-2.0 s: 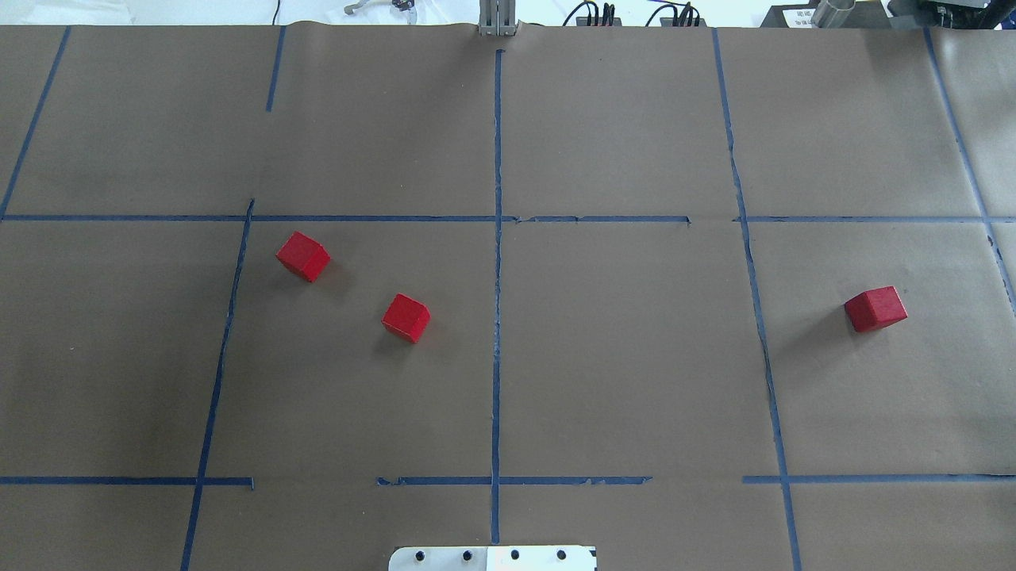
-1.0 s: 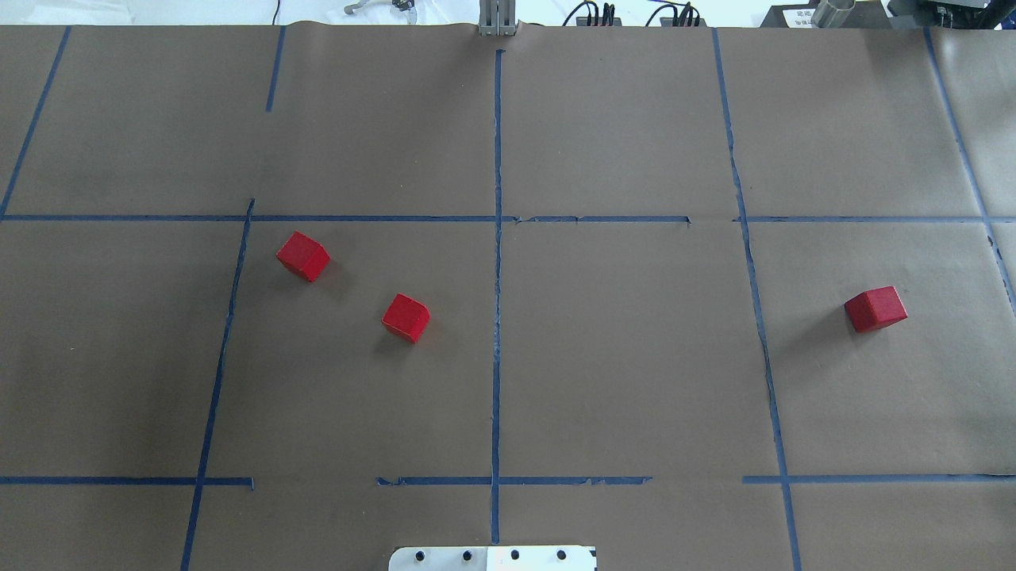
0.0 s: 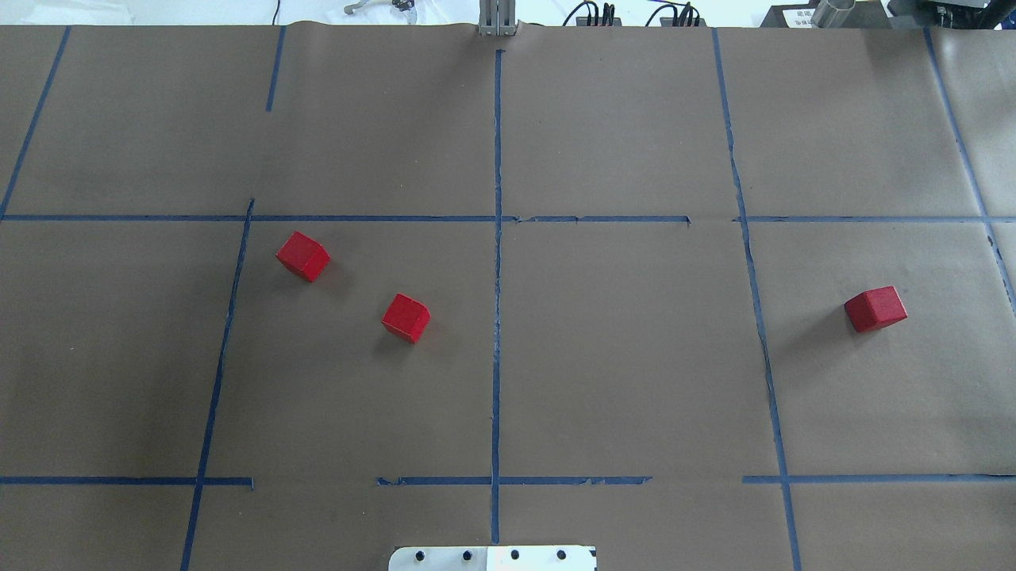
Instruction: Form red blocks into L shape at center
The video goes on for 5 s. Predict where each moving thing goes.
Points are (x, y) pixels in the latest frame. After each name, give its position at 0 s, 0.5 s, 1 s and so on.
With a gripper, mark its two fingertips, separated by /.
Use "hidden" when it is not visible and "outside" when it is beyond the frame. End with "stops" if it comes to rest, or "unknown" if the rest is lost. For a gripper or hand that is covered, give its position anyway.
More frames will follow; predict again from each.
red block: (875, 309) (875, 309) (875, 309) (875, 309) (872, 308) (843, 297) (756, 288) (651, 311) (559, 329) (499, 336) (496, 342)
robot's right gripper: outside (925, 297)/(979, 286) (878, 307)/(930, 295) (858, 308)/(908, 297) (857, 311)/(897, 302) (830, 296)/(860, 289) (737, 283)/(769, 279) (625, 306)/(660, 306) (533, 320)/(569, 324) (483, 327)/(519, 334) (479, 335)/(514, 340)

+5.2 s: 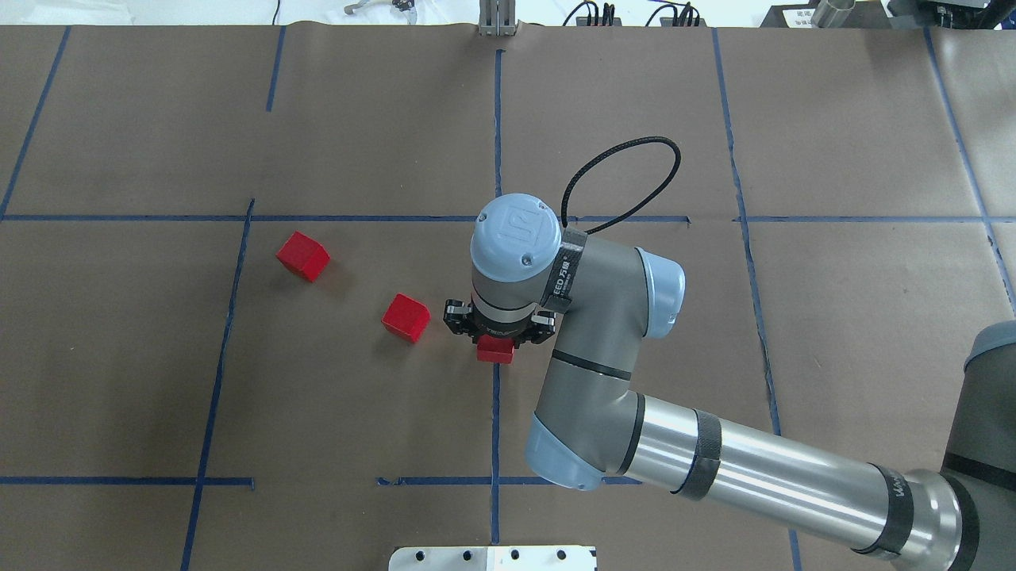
robot's left gripper: outside outside outside outside outside outside outside (44, 221)/(93, 235) (233, 256)/(278, 279) (328, 300)/(378, 324) (373, 306)/(425, 331)
robot's right gripper: (479, 337)/(514, 342) (478, 342)/(514, 345) (477, 347)/(513, 349) (480, 348)/(515, 350) (475, 348)/(520, 349) (467, 345)/(522, 345) (493, 330)/(558, 331) (559, 311)/(626, 317) (616, 300)/(684, 310) (648, 304)/(716, 314) (657, 300)/(724, 311)

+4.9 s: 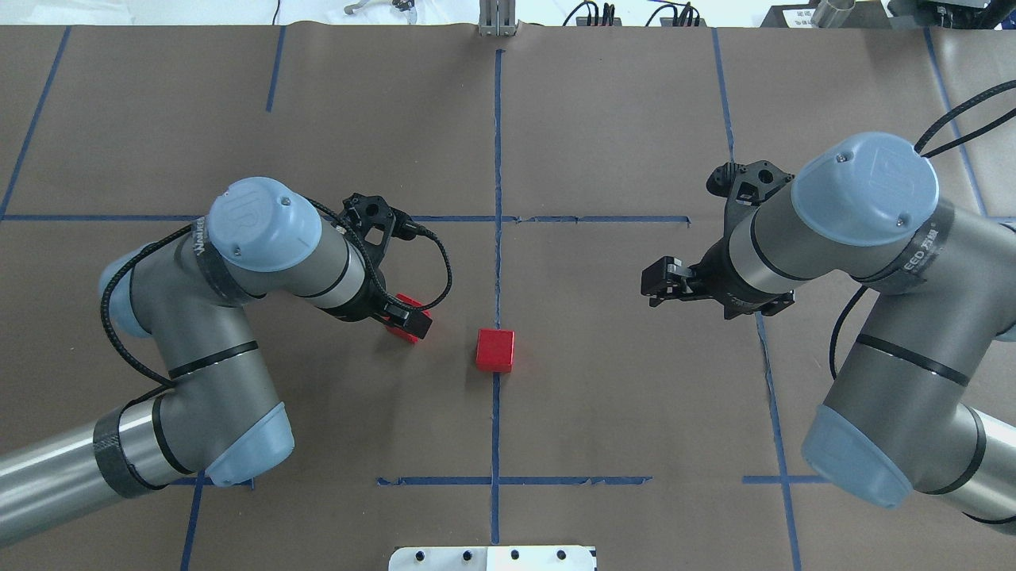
red block: (406, 317) (407, 318) (408, 319) (413, 313) (439, 292) (461, 292) (487, 304) (487, 309) stops
robot's left gripper: (365, 306)/(417, 331) (383, 304)/(434, 329) (387, 310)/(435, 334) (401, 302)/(430, 317) (424, 282)/(455, 294) (452, 289)/(487, 293) (479, 303)/(513, 301) (473, 307)/(507, 305) (473, 309)/(507, 307) (476, 313)/(510, 311) (476, 316)/(510, 314)
robot's right gripper: (655, 300)/(722, 311) (660, 301)/(728, 312) (661, 301)/(729, 312) (664, 301)/(732, 313) (679, 300)/(747, 312) (691, 299)/(759, 312) stops

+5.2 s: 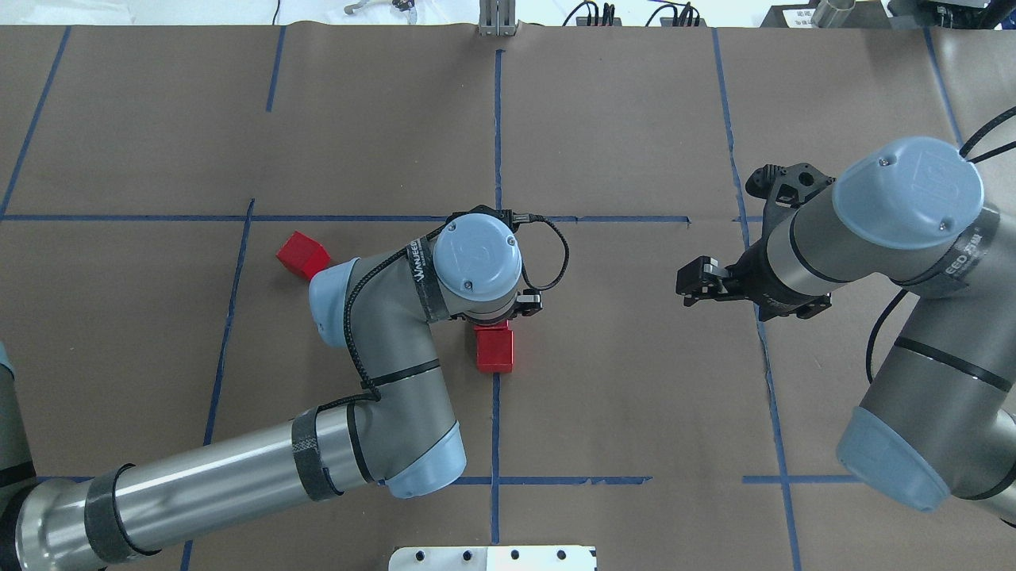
robot's left gripper: (476, 316)/(510, 315) (477, 317)/(511, 315) (469, 315)/(522, 315) (459, 306)/(520, 309) (378, 259)/(437, 271) (291, 208)/(345, 230) (273, 220)/(323, 244) (272, 227)/(321, 250) (276, 235)/(325, 258) (284, 243)/(330, 266) (304, 249)/(332, 262)

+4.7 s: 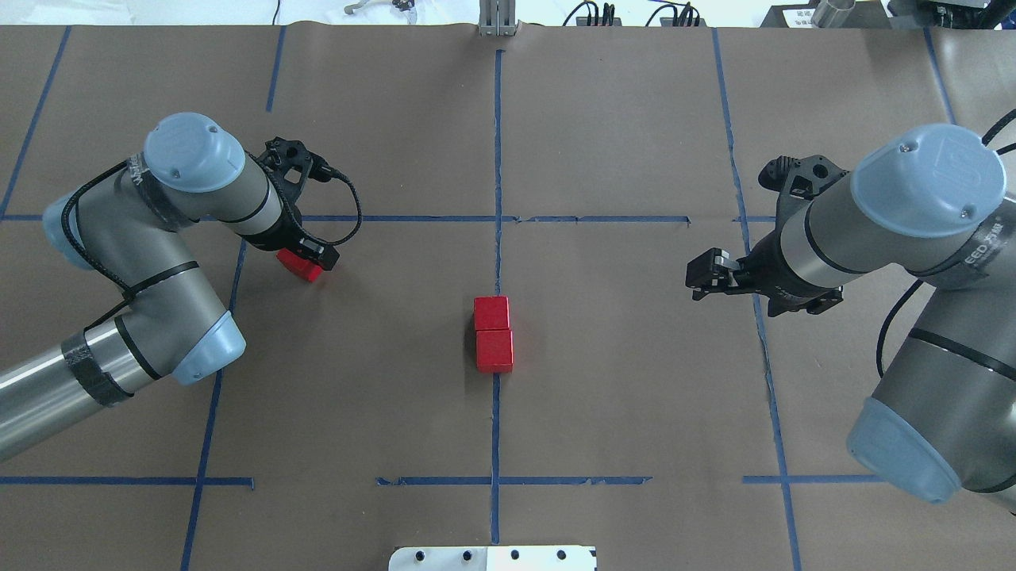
red block: (303, 257) (319, 255) (360, 294) (399, 327) (425, 336) (427, 333) (428, 328) (438, 324) (447, 322) (451, 319) (454, 317)
robot's left gripper: (290, 247)/(330, 267) (313, 245)/(343, 256) (350, 279)/(385, 274) (381, 343)/(409, 318) (421, 352)/(435, 317) (418, 351)/(425, 315) (418, 347)/(423, 312) (431, 343)/(434, 308) (443, 339)/(445, 305) (448, 338)/(450, 303) (451, 336)/(454, 302)

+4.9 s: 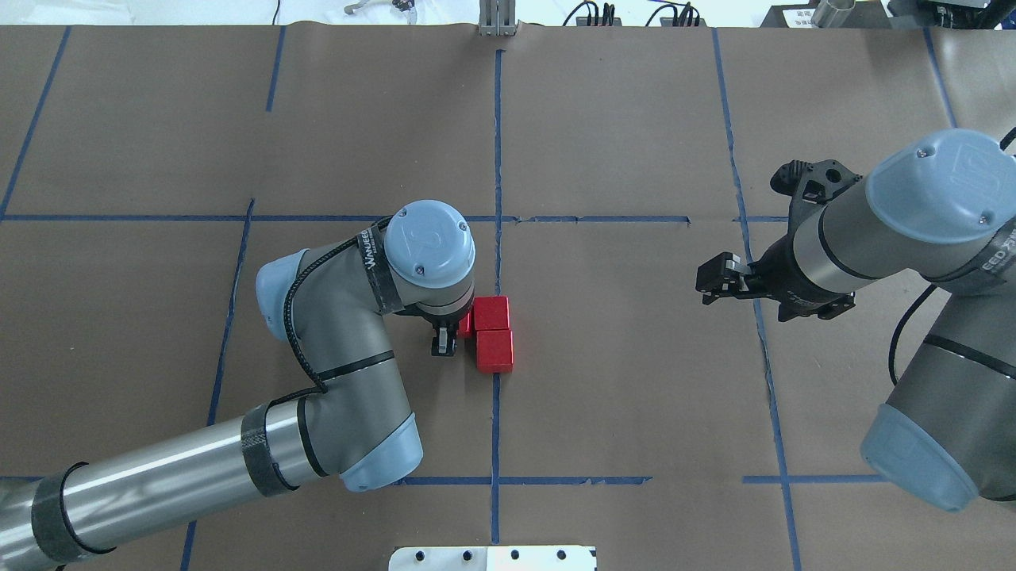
robot's left gripper: (451, 336)/(454, 302) (452, 336)/(454, 302) (453, 336)/(455, 302) (455, 337)/(456, 302) (462, 345)/(465, 287) (464, 348)/(474, 288) (424, 324)/(447, 264) (336, 298)/(384, 248) (217, 266)/(282, 234) (66, 255)/(138, 240) outside
robot's right gripper: (707, 298)/(776, 313) (707, 298)/(776, 313) (707, 298)/(776, 313) (707, 298)/(776, 313) (707, 298)/(776, 313) (713, 296)/(782, 312) (747, 272)/(816, 293) (817, 227)/(887, 248) (884, 222)/(954, 237) (979, 219)/outside outside

